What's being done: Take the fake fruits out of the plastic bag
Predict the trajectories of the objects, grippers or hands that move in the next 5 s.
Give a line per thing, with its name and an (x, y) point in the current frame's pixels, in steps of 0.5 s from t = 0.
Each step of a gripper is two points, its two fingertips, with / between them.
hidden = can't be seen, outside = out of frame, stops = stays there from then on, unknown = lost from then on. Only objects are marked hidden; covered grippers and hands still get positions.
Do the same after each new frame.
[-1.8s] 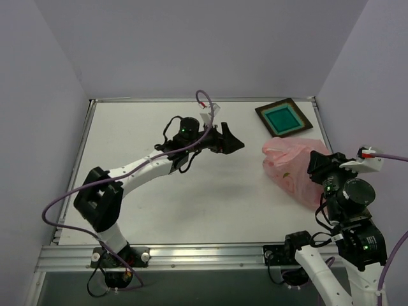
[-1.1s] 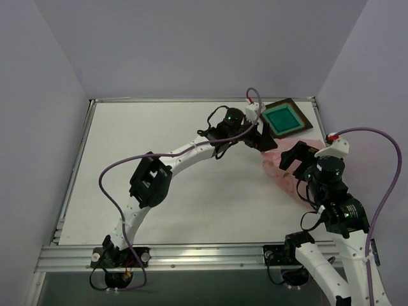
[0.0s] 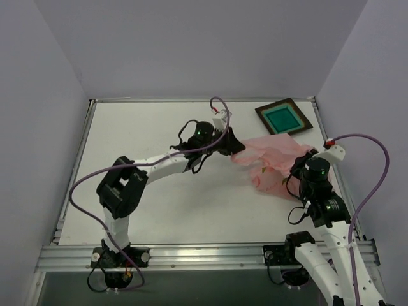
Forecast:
pink plastic bag: (282, 166) (274, 173) (283, 169) (280, 171) (273, 174) (273, 176) (280, 173) (278, 171) (280, 172) (279, 176) (274, 178)
round orange: hidden hidden hidden hidden hidden hidden (263, 182) (262, 180) (265, 172) hidden hidden
left gripper: (245, 149)/(242, 146) (240, 168)/(238, 166) (243, 177)/(241, 175) (259, 173)/(261, 158) (262, 169)/(265, 155) (256, 168)/(256, 164) (259, 165)/(259, 162) (258, 161)/(258, 157) (256, 156)/(256, 152) (258, 172)/(248, 150) (259, 190)/(253, 169)
right gripper: (293, 168)/(295, 171) (296, 171)/(298, 175) (303, 155)/(305, 159) (300, 158)/(301, 162) (297, 161)/(297, 166) (298, 162)/(298, 166) (298, 146)/(305, 157) (287, 149)/(291, 160) (282, 169)/(284, 176) (277, 178)/(280, 185) (275, 179)/(279, 189)

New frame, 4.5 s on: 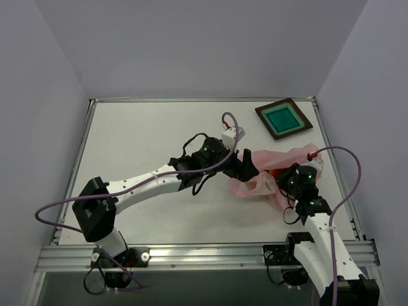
pink plastic bag: (279, 176) (274, 178) (266, 179) (266, 179) (268, 181) (267, 181) (267, 180) (264, 182) (262, 182) (267, 177) (268, 176)
left gripper: (258, 173)/(247, 150) (258, 190)/(253, 170) (247, 189)/(248, 182) (248, 186)/(251, 182) (256, 185)/(258, 181) (257, 186)/(259, 182) (254, 188)/(256, 184) (250, 193)/(252, 190) (249, 196)/(251, 192) (256, 186)/(258, 183) (256, 182)/(258, 179)
right gripper: (277, 178)/(279, 185) (275, 179)/(280, 189) (286, 182)/(289, 187) (297, 169)/(298, 175) (289, 163)/(290, 174) (273, 180)/(279, 188) (264, 175)/(276, 183) (263, 174)/(274, 182) (271, 171)/(278, 180) (275, 173)/(278, 182) (266, 174)/(275, 181)

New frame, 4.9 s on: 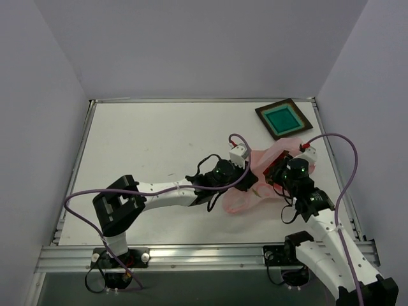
pink plastic bag: (268, 176) (267, 173) (266, 169) (268, 170) (271, 167) (271, 167) (263, 173) stops
red fruit bunch with large green leaves: (278, 170) (275, 168) (272, 166) (274, 168) (274, 169) (270, 157) (265, 109) (283, 105) (290, 110) (286, 112) (285, 112)
small berry cluster with leaves: (272, 180) (270, 180) (267, 179) (270, 181) hidden (266, 182) (263, 184) (261, 184) (258, 184) stops
left gripper: (256, 182)/(258, 179) (256, 183)/(258, 180) (255, 182)/(257, 179) (254, 187)/(256, 184) (255, 179)/(257, 175) (252, 178)/(254, 174) (242, 188)/(244, 184) (239, 191)/(241, 187) (237, 184)/(239, 180) stops
right gripper: (266, 175)/(275, 182) (263, 166)/(273, 175) (260, 158)/(270, 166) (266, 161)/(275, 171) (263, 170)/(270, 179) (269, 159)/(275, 170) (264, 113)/(270, 125) (276, 99)/(284, 111) (284, 100)/(293, 110) (281, 103)/(293, 114) (285, 101)/(295, 114)

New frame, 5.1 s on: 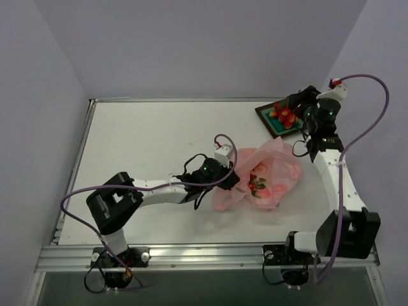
pink plastic bag: (261, 175) (260, 175) (258, 170) (247, 171) (242, 169) (236, 172) (235, 167) stops
yellow mango: hidden hidden hidden hidden hidden (226, 168) (225, 165) (227, 167) (225, 165) (231, 165) (229, 156)
round orange: (254, 163) (254, 163) (250, 163) (240, 162) (233, 160) (226, 158) (224, 155) (226, 157) (224, 157) (228, 152) (238, 150)
small berry cluster with leaves: (256, 184) (257, 184) (258, 181) hidden hidden (238, 177) hidden (239, 175) hidden (237, 173) (239, 175)
left gripper: (238, 182)/(240, 178) (238, 182)/(240, 178) (240, 173)/(242, 170) (230, 175)/(232, 172) (224, 175)/(226, 172) (219, 187)/(221, 184) (219, 188)/(221, 184) (219, 188)/(221, 185) (219, 188)/(221, 184) (219, 186)/(221, 183) (222, 181)/(224, 177)
right gripper: (288, 100)/(296, 113) (262, 157)/(272, 177) (255, 170)/(261, 182) (236, 156)/(239, 173) (229, 153)/(231, 172) (219, 156)/(232, 165) (218, 155)/(232, 164) (220, 159)/(233, 167) (217, 159)/(231, 167) (222, 166)/(236, 168) (223, 164)/(236, 157)

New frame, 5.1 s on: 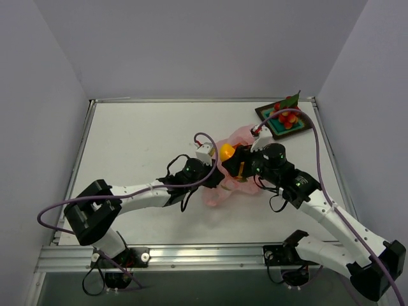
yellow mango: (228, 154) (244, 144) (267, 118) (268, 112) stops
round orange: (240, 149) (235, 149) (234, 152) (234, 152) (234, 150) (234, 150) (234, 150) (234, 150) (234, 152) (235, 155) (230, 153)
left gripper: (222, 180)/(224, 177) (221, 177)/(223, 173) (216, 186)/(217, 183) (217, 185)/(219, 182) (220, 182)/(221, 179) (220, 182)/(222, 180) (220, 182)/(222, 179) (221, 180)/(223, 177) (222, 177)/(224, 173) (223, 172)/(225, 169) (225, 178)/(227, 175)
right gripper: (223, 164)/(236, 155) (238, 152)/(252, 144) (257, 117)/(274, 121) (259, 110)/(276, 114) (255, 111)/(276, 113) (252, 111)/(278, 111) (251, 105)/(281, 102) (247, 111)/(263, 121) (238, 132)/(247, 145) (230, 153)/(248, 154) (223, 154)/(245, 151)

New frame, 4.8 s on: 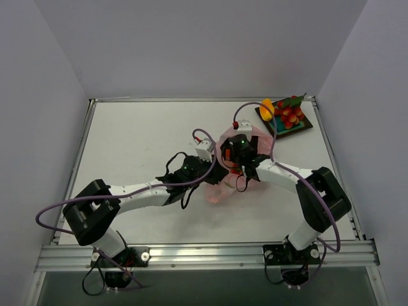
round orange: (231, 153) (229, 153) (231, 155) (236, 153) (272, 125) (277, 126) stops
left gripper: (227, 175)/(229, 171) (223, 183)/(225, 180) (223, 183)/(225, 180) (223, 176)/(225, 173) (218, 180)/(220, 177) (219, 181)/(221, 178) (219, 182)/(221, 178) (224, 185)/(226, 182) (227, 187)/(229, 184) stops
right gripper: (223, 154)/(247, 152) (223, 154)/(243, 150) (224, 158)/(240, 155) (230, 160)/(244, 149) (264, 133)/(279, 124) (269, 130)/(285, 127) (267, 125)/(287, 127) (256, 135)/(266, 148) (238, 159)/(240, 173) (229, 170)/(244, 174) (230, 169)/(243, 173)

